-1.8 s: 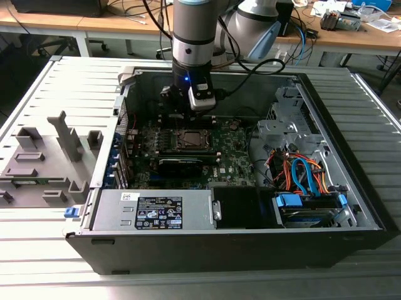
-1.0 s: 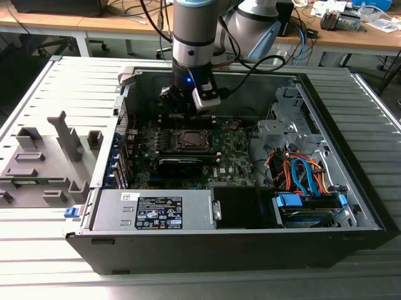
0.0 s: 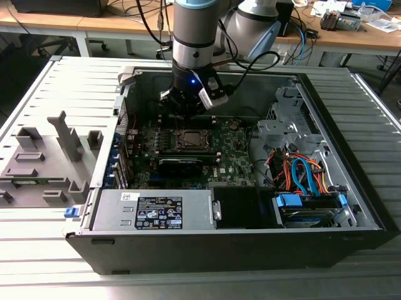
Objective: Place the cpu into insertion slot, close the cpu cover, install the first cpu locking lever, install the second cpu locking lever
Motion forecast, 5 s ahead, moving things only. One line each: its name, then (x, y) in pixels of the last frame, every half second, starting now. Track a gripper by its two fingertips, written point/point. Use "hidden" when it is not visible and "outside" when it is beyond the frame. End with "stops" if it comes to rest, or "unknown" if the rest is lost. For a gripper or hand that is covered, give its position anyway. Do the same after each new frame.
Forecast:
first metal CPU locking lever: (177, 124) (176, 124) (176, 124) (176, 123) (189, 124) (189, 124) (189, 124) (189, 124) (190, 125) (191, 127) (192, 129)
gripper: (186, 126)/(186, 126) (182, 126)/(181, 126) (171, 125)/(170, 125) (168, 120)/(168, 120) (169, 117)/(168, 117) (173, 119)/(173, 119) (181, 123)/(181, 123) (183, 124)/(183, 124) (183, 125)/(183, 125) (190, 126)/(190, 126) (195, 127)/(195, 127)

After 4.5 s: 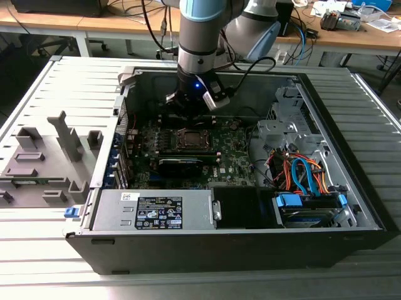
gripper: (190, 126)/(190, 126) (195, 127)/(195, 127) (197, 130)/(197, 130) (199, 130)/(199, 130) (202, 131)/(202, 131) (202, 131)/(202, 131) (202, 130)/(202, 130) (202, 127)/(202, 127) (203, 126)/(203, 126) (203, 128)/(203, 128) (203, 131)/(203, 131)

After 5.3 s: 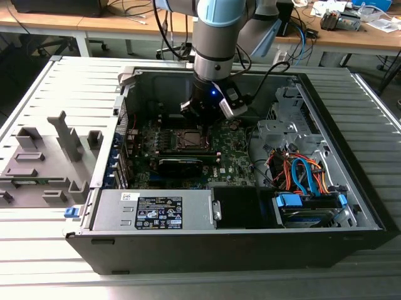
gripper: (203, 135)/(203, 135) (204, 140)/(203, 140) (204, 140)/(203, 140) (208, 142)/(207, 142) (208, 146)/(208, 146) (208, 149)/(208, 149) (198, 149)/(197, 149) (184, 149)/(184, 149) (172, 149)/(172, 149) stops

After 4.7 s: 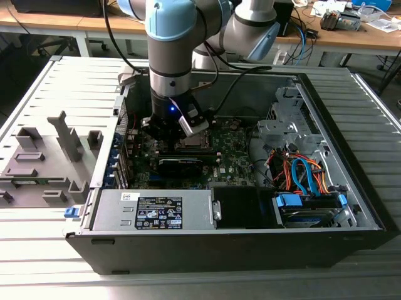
gripper: (171, 149)/(171, 150) (171, 149)/(171, 149) (171, 149)/(171, 149) (171, 149)/(171, 149) (171, 148)/(171, 148) (171, 150)/(171, 150) (171, 150)/(171, 150) (174, 148)/(174, 148) (183, 149)/(183, 149) (190, 149)/(189, 149) (190, 145)/(190, 145)

